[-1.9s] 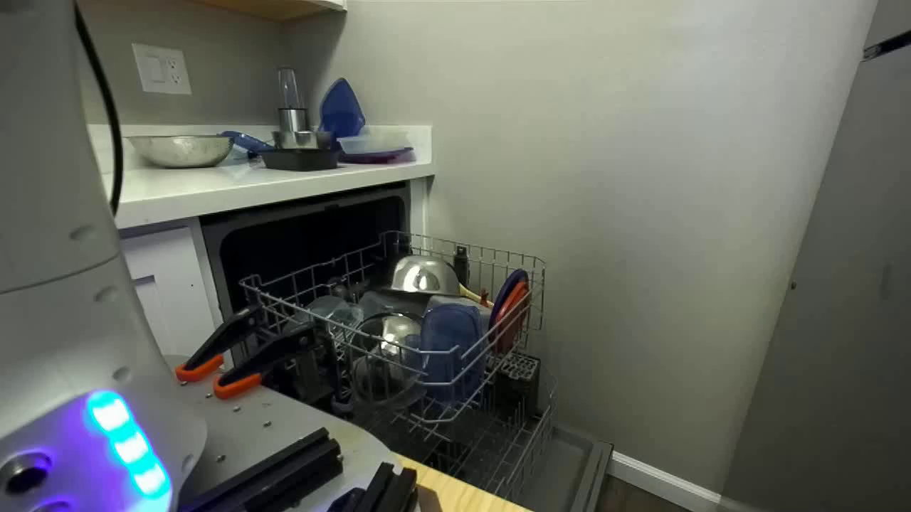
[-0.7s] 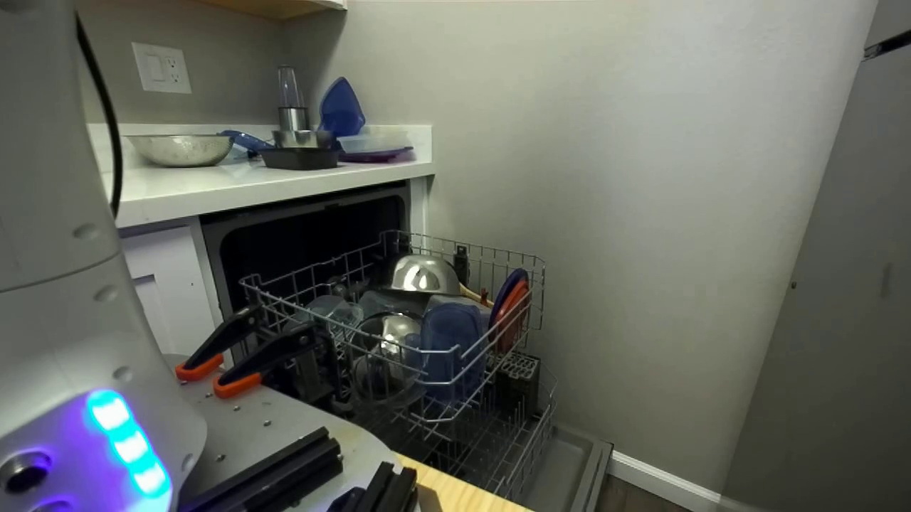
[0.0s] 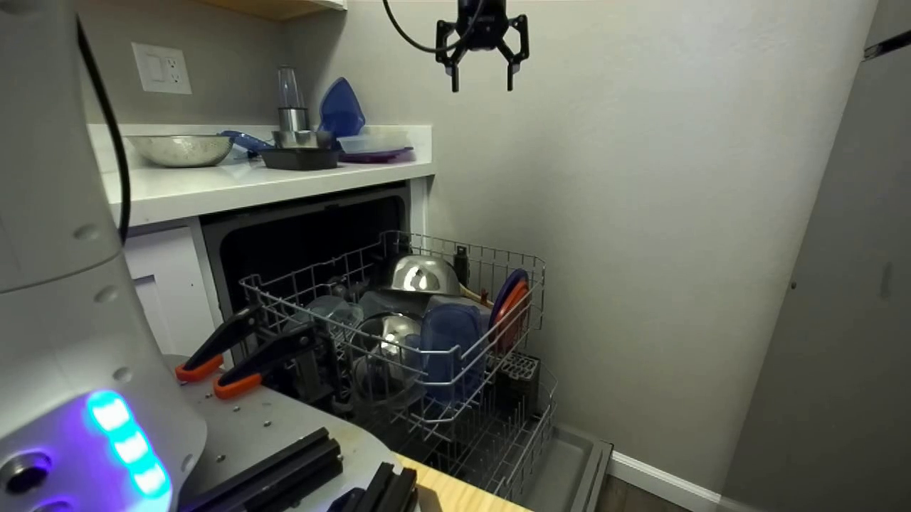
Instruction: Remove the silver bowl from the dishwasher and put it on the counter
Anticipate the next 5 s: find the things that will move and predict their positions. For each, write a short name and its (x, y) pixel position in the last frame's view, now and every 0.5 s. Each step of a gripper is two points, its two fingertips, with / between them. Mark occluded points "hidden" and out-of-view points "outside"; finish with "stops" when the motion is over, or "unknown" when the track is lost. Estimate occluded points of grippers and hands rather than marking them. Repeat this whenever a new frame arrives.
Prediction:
gripper: (508, 91)/(458, 93) (497, 115)/(450, 115) (497, 114)/(450, 114) (461, 168)/(420, 161) (451, 204)/(416, 194) (444, 234)/(417, 217) (444, 253)/(425, 231) (444, 256)/(425, 233) (444, 256)/(425, 233) (436, 262)/(417, 239) (417, 281)/(401, 256)

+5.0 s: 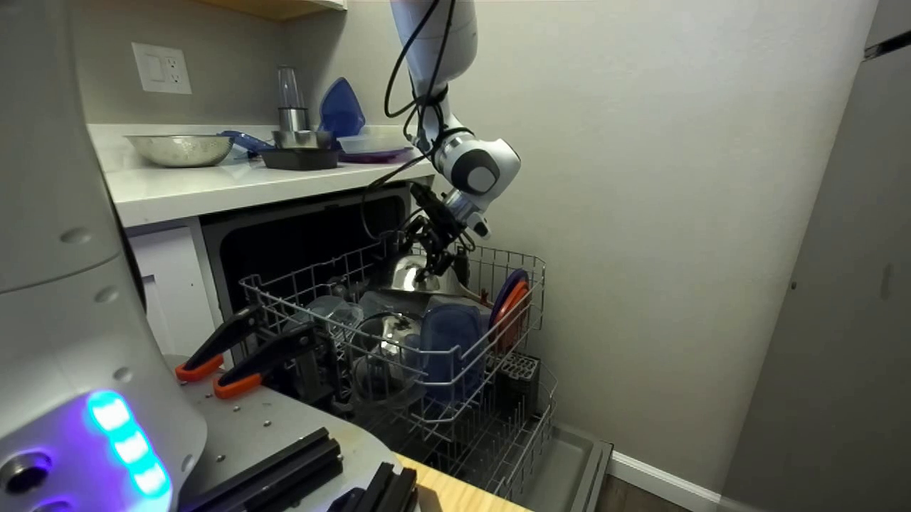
gripper: (417, 281)/(401, 256) (423, 292)/(412, 265) (432, 302)/(425, 270) (424, 299)/(416, 265) (399, 287)/(392, 251) (394, 292)/(387, 256) (400, 293)/(394, 258) (408, 300)/(401, 266) (414, 297)/(410, 264) (417, 294)/(416, 260) (426, 282)/(425, 248)

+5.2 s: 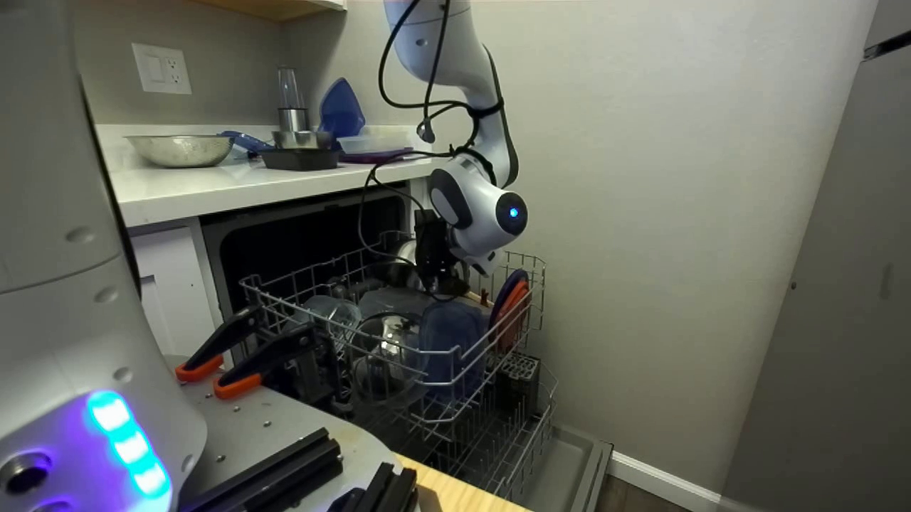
silver bowl: (421, 266) (419, 265) (417, 265) (416, 265) (414, 265) (412, 264) (410, 260) (409, 244) (414, 227) (422, 211) (432, 196)
gripper: (433, 275)/(431, 241) (429, 271)/(426, 237) (426, 266)/(425, 232) (428, 261)/(429, 228) (426, 261)/(427, 232) (424, 246)/(425, 232) (419, 229)/(419, 222) (420, 214)/(420, 208) (415, 183)/(414, 181) (416, 172)/(416, 170) (421, 150)/(420, 147)

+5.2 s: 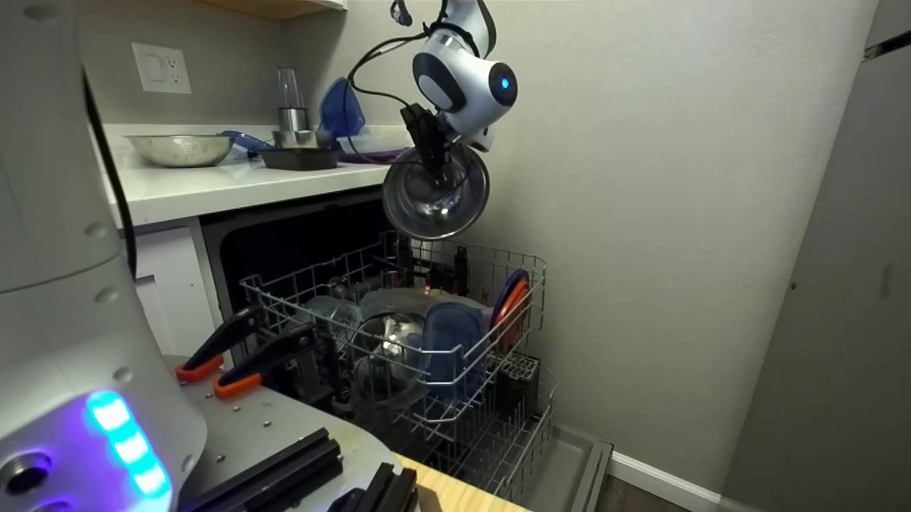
silver bowl: (436, 191) (436, 201) (441, 201) (455, 189) (470, 186) (475, 185) (475, 184) (467, 172) (424, 122) (385, 85) (349, 77)
gripper: (419, 152)/(418, 149) (411, 168)/(410, 166) (403, 174)/(400, 173) (413, 173)/(411, 172) (425, 176)/(422, 177) (427, 180)/(424, 181) (428, 182)/(425, 182) (427, 170)/(424, 171) (377, 106)/(375, 107) (353, 81)/(351, 82) (333, 75)/(332, 76)

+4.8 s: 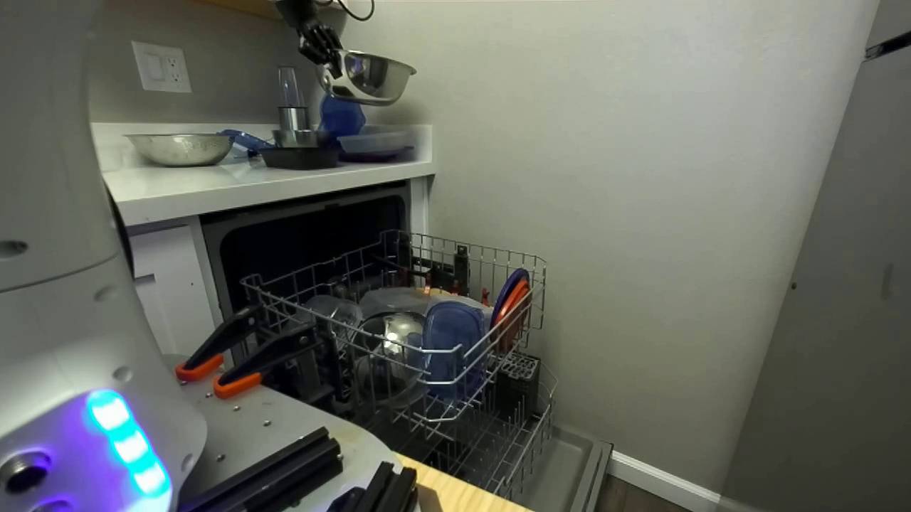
silver bowl: (364, 78) (327, 74) (317, 91) (309, 109) (305, 121) (304, 125) (290, 124) (291, 130) stops
gripper: (340, 76)/(339, 78) (320, 75)/(320, 76) (302, 83)/(302, 84) (312, 102)/(312, 103) (320, 127)/(320, 128) (316, 127)/(317, 128) (300, 127)/(300, 128) (301, 125)/(303, 129) (300, 113)/(305, 124) (298, 79)/(306, 94) (322, 59)/(327, 75)

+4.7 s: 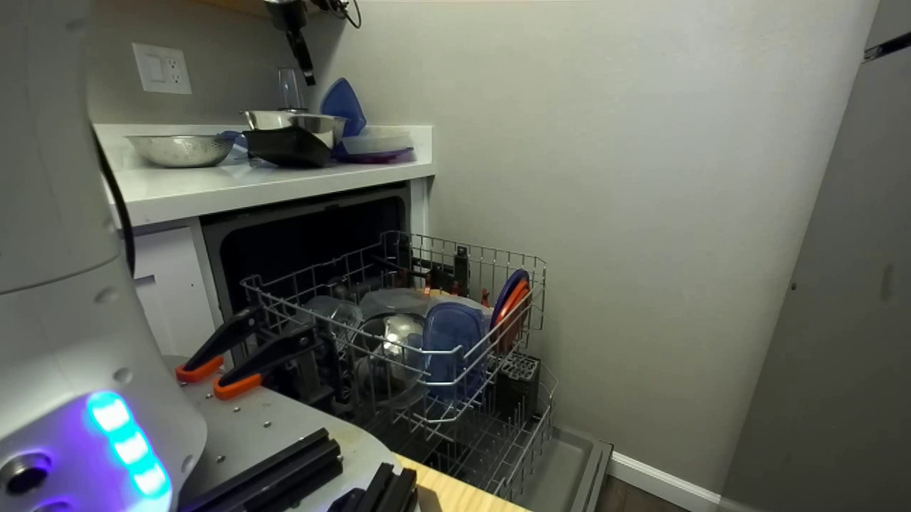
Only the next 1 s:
gripper: (304, 68)/(311, 84) (339, 55)/(341, 71) (362, 61)/(358, 78)

